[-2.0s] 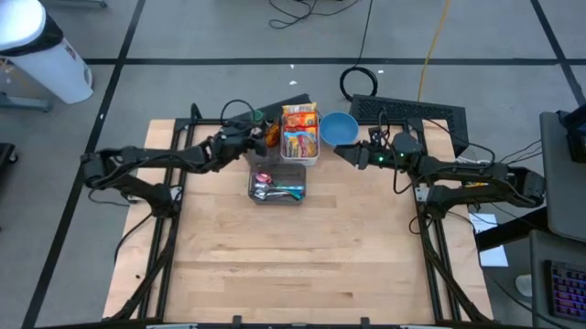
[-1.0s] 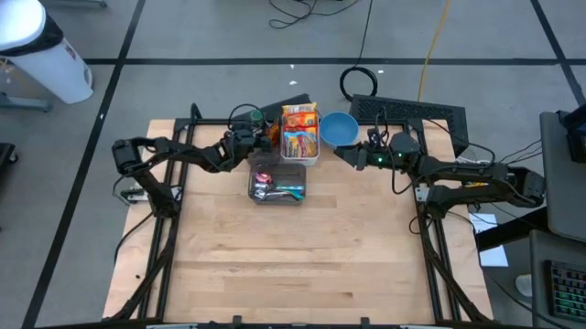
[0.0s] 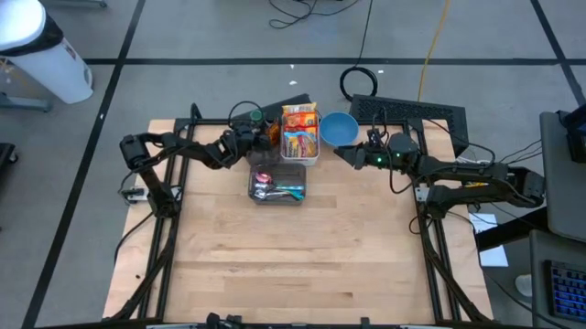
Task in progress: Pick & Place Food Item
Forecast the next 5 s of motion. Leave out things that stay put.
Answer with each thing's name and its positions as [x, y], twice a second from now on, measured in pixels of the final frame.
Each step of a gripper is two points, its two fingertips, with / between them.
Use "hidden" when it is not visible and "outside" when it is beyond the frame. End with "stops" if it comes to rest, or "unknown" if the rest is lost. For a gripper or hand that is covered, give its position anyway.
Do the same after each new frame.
robot's left gripper: [254, 129]/[263, 130] [255, 128]/[264, 129] [256, 128]/[265, 130] [255, 128]/[266, 131] [257, 126]/[268, 129] [251, 112]/[263, 117] [235, 125]/[237, 128] [229, 148]/[229, 148] [235, 160]/[235, 160] [235, 164]/[235, 164] [222, 165]/[222, 166]
robot's right gripper: [334, 150]/[338, 148] [334, 150]/[338, 147] [334, 150]/[338, 147] [334, 150]/[338, 147] [334, 150]/[338, 147] [334, 150]/[337, 146] [363, 137]/[364, 136] [398, 149]/[398, 149] [384, 153]/[384, 153] [375, 160]/[375, 160] [372, 168]/[372, 168]

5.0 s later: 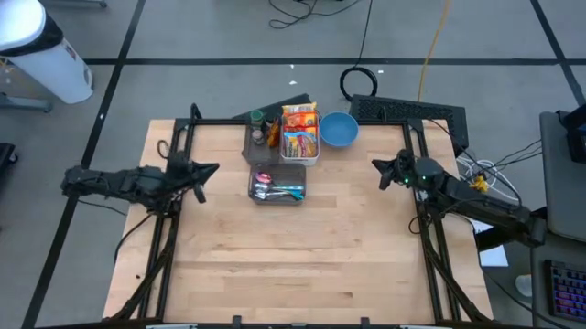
robot's left gripper: [222, 165]/[222, 166] [228, 181]/[228, 182] [231, 185]/[231, 185] [233, 181]/[233, 183] [232, 175]/[232, 177] [230, 170]/[231, 172] stops
robot's right gripper: [372, 168]/[372, 168] [371, 166]/[371, 166] [368, 166]/[368, 166] [373, 151]/[373, 151] [377, 154]/[377, 154] [370, 166]/[370, 166] [368, 167]/[368, 167] [368, 166]/[368, 166] [370, 164]/[370, 164] stops

